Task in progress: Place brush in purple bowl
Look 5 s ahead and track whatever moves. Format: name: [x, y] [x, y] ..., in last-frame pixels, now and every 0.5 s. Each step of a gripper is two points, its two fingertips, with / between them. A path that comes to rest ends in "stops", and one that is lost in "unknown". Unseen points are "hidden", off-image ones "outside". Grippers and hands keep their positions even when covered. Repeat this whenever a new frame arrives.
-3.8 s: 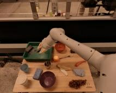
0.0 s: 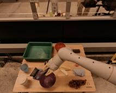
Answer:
black dish brush: [39, 73] [39, 73] [40, 73] [40, 73] [40, 73] [40, 74] [40, 78] [41, 80] [41, 81] [41, 82] [41, 82]
robot's right gripper: [45, 71]/[45, 70] [45, 71]/[45, 70] [46, 71]/[46, 71] [46, 71]/[46, 70] [47, 71]/[46, 70] [46, 72]/[46, 71] [46, 76]/[46, 75] [47, 77]/[47, 76] [47, 78]/[47, 77] [48, 80]/[45, 76] [51, 83]/[43, 73]

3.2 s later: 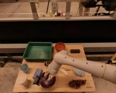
black dish brush: [41, 79] [41, 80] [41, 81] [41, 82] [42, 83] [45, 86] [45, 86] [44, 84] [44, 84] [43, 83] [43, 83]
robot's right gripper: [47, 76]/[46, 76] [47, 77]/[47, 77] [47, 78]/[47, 77] [50, 82]/[43, 75] [51, 83]/[42, 73] [51, 83]/[43, 72] [52, 81]/[43, 70] [54, 79]/[45, 68] stops

